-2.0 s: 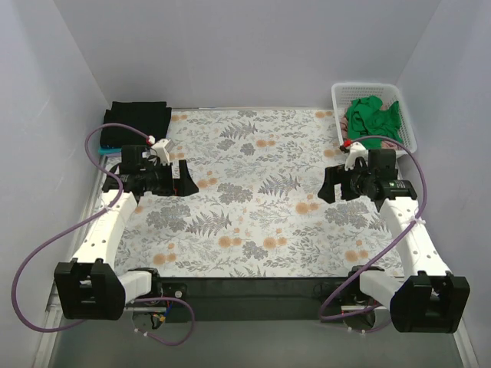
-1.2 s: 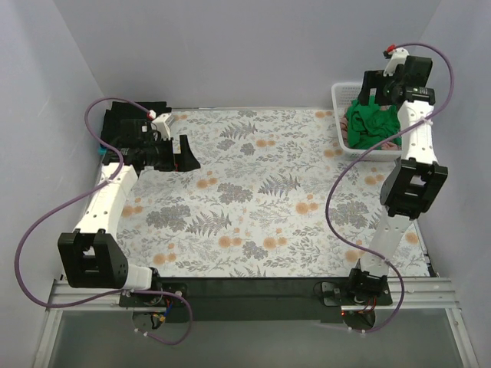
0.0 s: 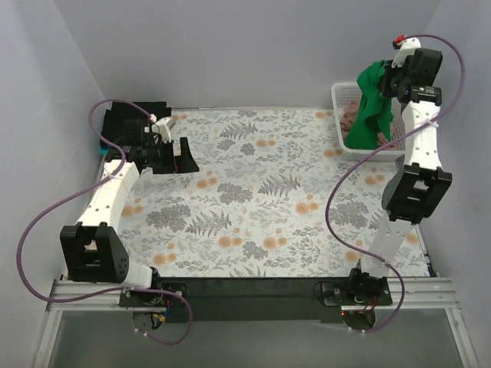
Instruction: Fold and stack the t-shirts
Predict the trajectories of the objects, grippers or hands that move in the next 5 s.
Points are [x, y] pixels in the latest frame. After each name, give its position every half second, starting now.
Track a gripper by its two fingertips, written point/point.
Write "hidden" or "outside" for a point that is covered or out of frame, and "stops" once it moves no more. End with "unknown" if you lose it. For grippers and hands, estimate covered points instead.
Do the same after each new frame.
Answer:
green t-shirt: [372, 107] [359, 75] [270, 160] [260, 207] [259, 212] [260, 204] [248, 183] [238, 170] [229, 188] [229, 206] [235, 202]
robot's left gripper: [177, 170]/[199, 168] [176, 165]/[197, 163] [172, 160]/[189, 157] [210, 204]/[222, 216] [224, 242]/[231, 263] [224, 233]/[225, 234] [169, 172]/[170, 172] [149, 147]/[150, 147] [154, 147]/[155, 147] [155, 154]/[157, 154] [158, 162]/[159, 163]
robot's right gripper: [381, 84]/[381, 84] [384, 48]/[384, 48] [282, 149]/[285, 147] [313, 186]/[326, 188] [299, 218]/[312, 216] [296, 218]/[296, 218] [325, 187]/[325, 187] [330, 175]/[330, 175] [286, 243]/[285, 239] [278, 172]/[288, 163] [275, 164]/[286, 157]

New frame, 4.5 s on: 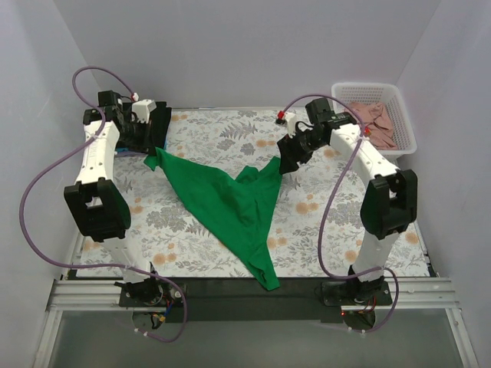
green t-shirt: [229, 206] [235, 202] [241, 198] [249, 202] [257, 212] [257, 212] [257, 212] [257, 214] [258, 210] [257, 219] [257, 219]
robot's left gripper: [155, 153]/[157, 154] [158, 162]/[159, 162] [158, 162]/[159, 162] [154, 154]/[156, 154] [156, 158]/[157, 159] [157, 164]/[159, 164] stops
robot's right gripper: [279, 173]/[287, 164] [275, 163]/[287, 156] [287, 165]/[287, 165] [330, 208]/[330, 208] [310, 174]/[316, 166] [264, 159]/[274, 150] [263, 169]/[271, 162] [279, 186]/[279, 186] [288, 173]/[288, 173] [288, 239]/[291, 216] [277, 237]/[280, 227]

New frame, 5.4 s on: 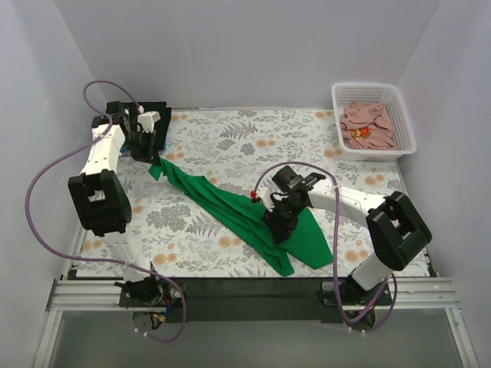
green t-shirt: [257, 219] [263, 222] [271, 225] [272, 225] [272, 225] [272, 225] [272, 225] [272, 225] [273, 224] [278, 226] [282, 228]
robot's left gripper: [160, 164]/[161, 164] [160, 165]/[161, 165] [205, 209]/[206, 209] [203, 207]/[217, 221] [188, 210]/[194, 212] [196, 212]/[202, 213] [195, 205]/[201, 207] [198, 209]/[204, 211] [217, 194]/[218, 195] [237, 198]/[245, 204] [214, 226]/[222, 236]
robot's right gripper: [275, 243]/[279, 234] [282, 229]/[282, 229] [309, 210]/[309, 210] [316, 207]/[316, 207] [316, 204]/[316, 204] [316, 205]/[316, 205] [316, 205]/[316, 205] stops

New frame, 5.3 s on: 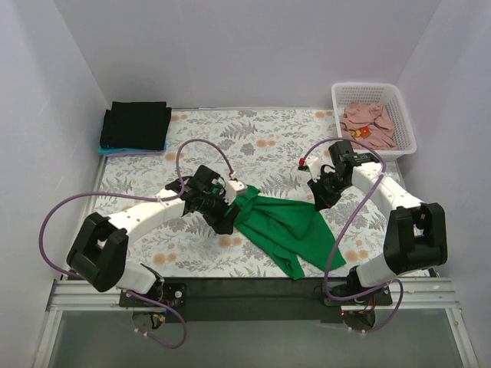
green t-shirt: [282, 228] [282, 228] [282, 228] [271, 193] [259, 154] [253, 135] [253, 172] [251, 203] [250, 235] [249, 229] [249, 206]
robot's left gripper: [225, 222]/[233, 232] [231, 222]/[238, 230] [230, 227]/[232, 229] [206, 169]/[207, 170] [145, 96]/[147, 96] [83, 74]/[87, 74] outside [128, 155]/[130, 156] [162, 179]/[163, 179] [166, 156]/[167, 156] [172, 132]/[174, 132]
robot's right gripper: [317, 209]/[317, 209] [317, 209]/[317, 209] [317, 208]/[317, 208] [323, 176]/[323, 176] [354, 108]/[354, 108] [424, 74]/[424, 74] outside [357, 132]/[357, 132] [323, 161]/[323, 161] [319, 140]/[319, 140] [323, 125]/[323, 125]

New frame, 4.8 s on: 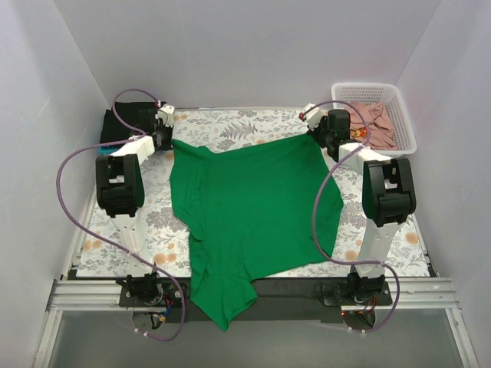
green t-shirt: [249, 212] [249, 197] [249, 197] stops
robot's left gripper: [168, 144]/[170, 144] [165, 124]/[184, 127] [176, 148]/[184, 148] [186, 186]/[194, 186] [173, 173]/[184, 173] [180, 181]/[193, 183] [179, 215]/[193, 217] [178, 217]/[191, 219] stops
robot's right gripper: [320, 133]/[320, 133] [317, 131]/[333, 118] [314, 147]/[321, 141] [317, 193]/[320, 189] [319, 195]/[323, 191] [305, 203]/[312, 192] [303, 220]/[310, 208] [304, 217]/[304, 217] [333, 229]/[333, 229] [348, 234]/[355, 224] [332, 226]/[340, 218]

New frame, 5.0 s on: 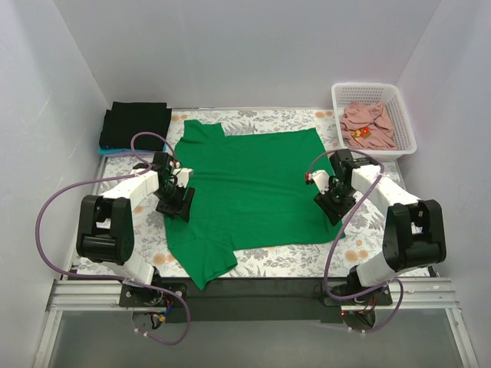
green t-shirt: [247, 194] [247, 194] [248, 195] [249, 195] [249, 195] [249, 195] [249, 195] [249, 195] [246, 186] [244, 182] [244, 182]
robot's left gripper: [174, 217]/[188, 220] [174, 216]/[188, 219] [174, 219]/[188, 222] [172, 214]/[187, 218] [175, 208]/[190, 211] [174, 218]/[188, 220] [188, 154]/[201, 156] [192, 146]/[203, 147] [192, 134]/[203, 135] [181, 113]/[203, 118] [171, 202]/[183, 217]
robot's right gripper: [333, 224]/[340, 217] [335, 233]/[342, 227] [345, 235]/[345, 235] [348, 222]/[358, 216] [325, 219]/[332, 214] [325, 229]/[332, 224] [306, 156]/[313, 151] [305, 149]/[309, 147] [305, 136]/[309, 134] [300, 117]/[319, 101] [322, 210]/[329, 195]

